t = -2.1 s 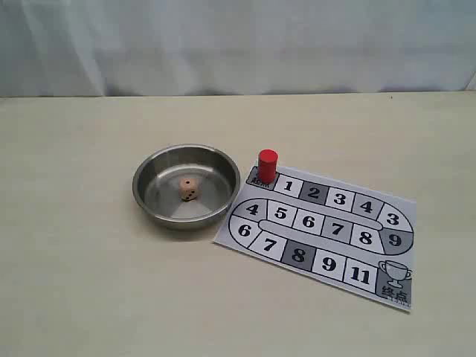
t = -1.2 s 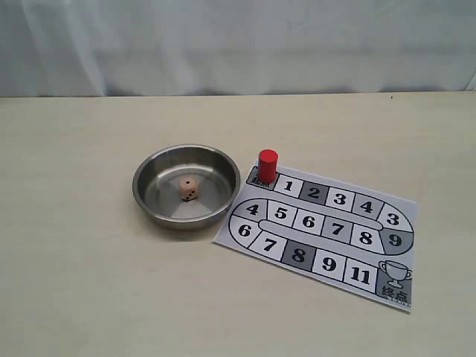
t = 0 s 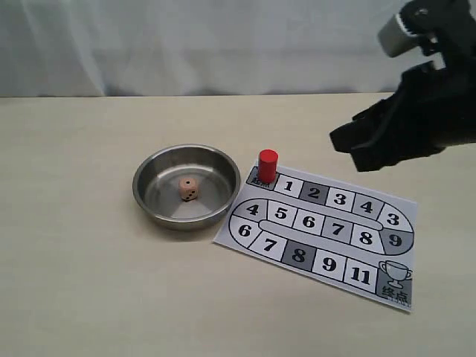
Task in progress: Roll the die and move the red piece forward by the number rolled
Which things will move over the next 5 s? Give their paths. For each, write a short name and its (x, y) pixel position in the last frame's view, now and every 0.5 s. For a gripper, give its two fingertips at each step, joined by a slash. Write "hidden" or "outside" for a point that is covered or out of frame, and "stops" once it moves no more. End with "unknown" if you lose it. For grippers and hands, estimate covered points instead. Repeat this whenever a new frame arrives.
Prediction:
wooden die: (189, 189) (189, 189) (189, 189) (189, 189) (189, 189) (189, 189) hidden hidden hidden (277, 182) (443, 194)
robot's right gripper: (334, 139)/(357, 124) (239, 143)/(270, 124) (188, 148)/(219, 136) (164, 166)/(194, 152) (168, 184)/(196, 169) (168, 186)/(196, 171) (171, 198)/(198, 183) (175, 195)/(195, 186) (186, 169)/(205, 160) (258, 185)/(277, 176) (422, 195)/(445, 188)

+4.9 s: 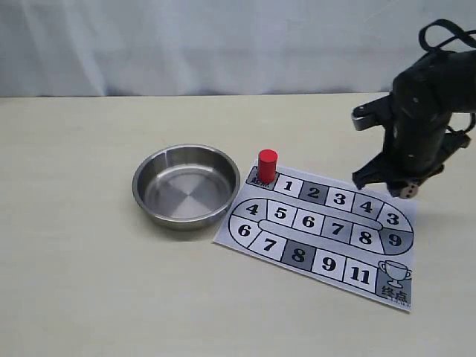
wooden die: (407, 189) (378, 219) (290, 252) (226, 288) (210, 330) (202, 349) stops
robot's right gripper: (382, 190)/(404, 182) (383, 204)/(404, 200) (329, 198)/(374, 196) (349, 200)/(376, 198) (364, 199)/(367, 199) (331, 188)/(333, 188) (267, 246)/(269, 244) (239, 325)/(240, 322) (231, 347)/(232, 343) outside outside

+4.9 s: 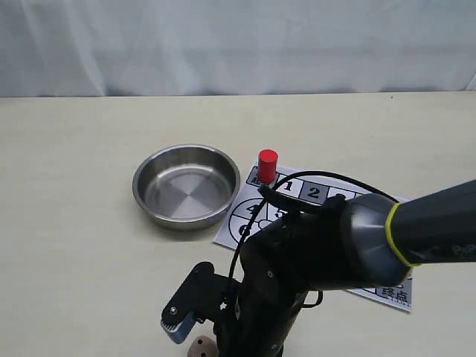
red cylindrical game piece: (268, 166) (268, 166) (268, 166) (268, 166) (268, 166) (268, 166) (269, 162) (270, 156) (280, 166) (291, 164) (304, 168)
robot's right gripper: outside (250, 354)/(251, 351) (275, 237)/(277, 236) (255, 168)/(286, 159) (256, 145)/(288, 140) (250, 161)/(280, 154) (251, 166)/(279, 159) (256, 168)/(275, 162) (279, 163)/(300, 157) (275, 173)/(295, 167) (302, 164)/(323, 158)

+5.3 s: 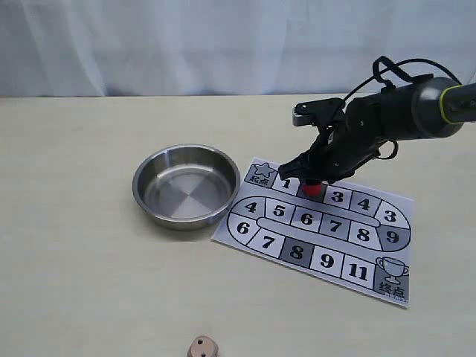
robot's right gripper: (301, 181)/(322, 177) (296, 183)/(327, 176) (300, 152)/(327, 147) (376, 134)/(379, 134) (403, 146)/(406, 146) (408, 144)/(411, 143) (440, 108)/(443, 107) outside outside stops

